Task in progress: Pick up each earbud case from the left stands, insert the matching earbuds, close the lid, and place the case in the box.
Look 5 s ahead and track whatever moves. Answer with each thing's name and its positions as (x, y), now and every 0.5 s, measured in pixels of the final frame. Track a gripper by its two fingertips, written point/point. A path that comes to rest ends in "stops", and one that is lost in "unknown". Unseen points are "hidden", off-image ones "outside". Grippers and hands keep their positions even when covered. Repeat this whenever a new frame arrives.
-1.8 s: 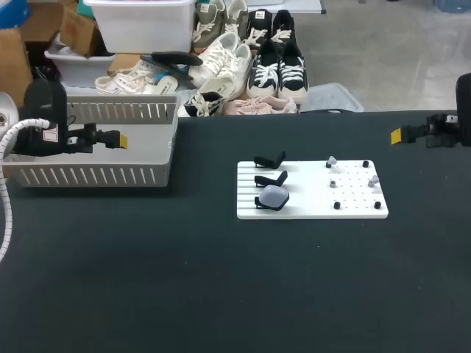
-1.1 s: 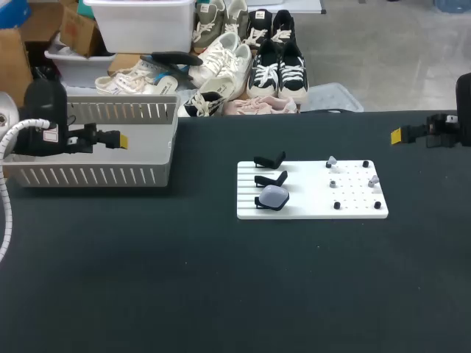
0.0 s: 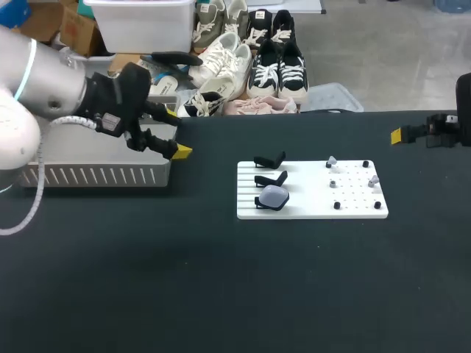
robot's left gripper: (176, 122)/(186, 152) (205, 140)/(203, 171) (221, 155)/(222, 185) (233, 165)/(233, 195) (246, 176)/(246, 201) (251, 184)/(250, 199) (257, 184)/(257, 206) (261, 185)/(262, 207) (265, 185)/(265, 207) (268, 187)/(268, 207) (270, 189)/(270, 204)

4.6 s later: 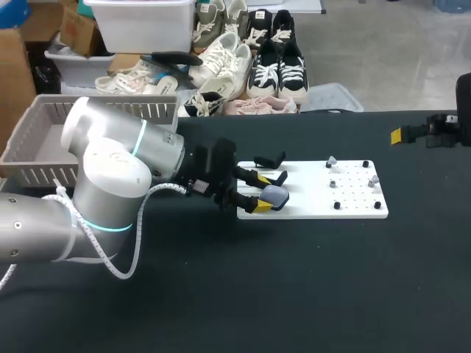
lavender earbud case: (274, 196) (273, 188) (272, 179) (273, 169) (282, 171) (287, 171) (288, 172) (290, 174) (294, 175) (299, 176) (301, 177)
robot's left gripper: (268, 187)/(269, 207) (270, 191)/(271, 202) (268, 184)/(268, 193) (270, 168)/(270, 178) (280, 169)/(280, 179) (287, 171)/(287, 182) (286, 171)/(286, 181) (286, 171)/(286, 181) (294, 174)/(294, 184) (299, 174)/(299, 185) (301, 176)/(301, 187)
robot's right gripper: (394, 139)/(426, 142) (394, 139)/(426, 142) (394, 139)/(426, 142) (394, 139)/(426, 142) (394, 139)/(426, 142) (394, 139)/(426, 142) (394, 139)/(426, 142) (394, 139)/(426, 142) (394, 155)/(425, 151) (380, 172)/(409, 159) (353, 191)/(381, 172)

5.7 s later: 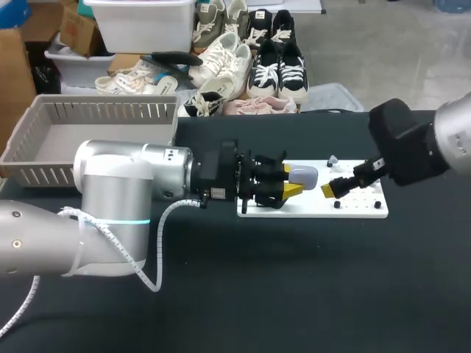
robot's right gripper: (326, 191)/(355, 172) (310, 190)/(340, 173) (306, 186)/(336, 171) (307, 183)/(338, 168) (307, 182)/(338, 168) (306, 168)/(337, 153) (340, 160)/(371, 141) (376, 174)/(409, 152) (369, 180)/(404, 155) (368, 179)/(390, 166) (371, 180)/(388, 170)

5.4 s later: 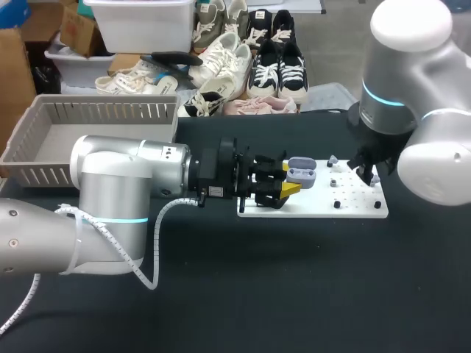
lavender earbud: (375, 179) (375, 179) (375, 179) (375, 179) hidden hidden hidden hidden (391, 176) (386, 179) (381, 178)
robot's right gripper: (369, 181)/(386, 171) (371, 183)/(387, 174) (372, 184)/(385, 177) (373, 184)/(383, 178) (375, 183)/(380, 180) (378, 175)/(384, 173) (386, 176)/(393, 174) (385, 174)/(392, 171) (387, 177)/(394, 175) (380, 184)/(388, 183) (378, 181)/(386, 181)

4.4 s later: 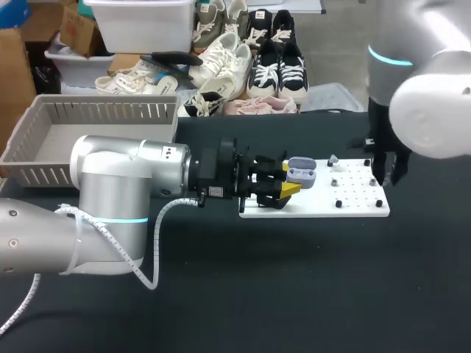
lavender earbud: (387, 179) (380, 179) (382, 177) (380, 175) (367, 160) (340, 157) (319, 163) (311, 165) stops
robot's right gripper: (385, 182)/(393, 181) (378, 181)/(386, 181) (380, 178)/(388, 179) (378, 174)/(386, 175) (362, 159)/(371, 159) (337, 155)/(346, 155) (317, 163)/(326, 163) (308, 164)/(316, 164) (307, 167)/(315, 168) stops

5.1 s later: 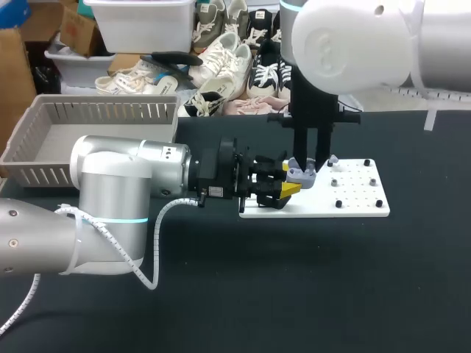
lavender earbud: (311, 168) (311, 170) (311, 171) (310, 174) (311, 175) (312, 176) (314, 179) stops
robot's right gripper: (308, 169)/(316, 169) (309, 171)/(317, 172) (309, 173)/(317, 174) (301, 172)/(323, 174) (306, 154)/(331, 158) (326, 140)/(350, 146) (334, 139)/(356, 144) (334, 147)/(354, 153) (334, 150)/(353, 155) (330, 156)/(348, 162) (329, 158)/(345, 164)

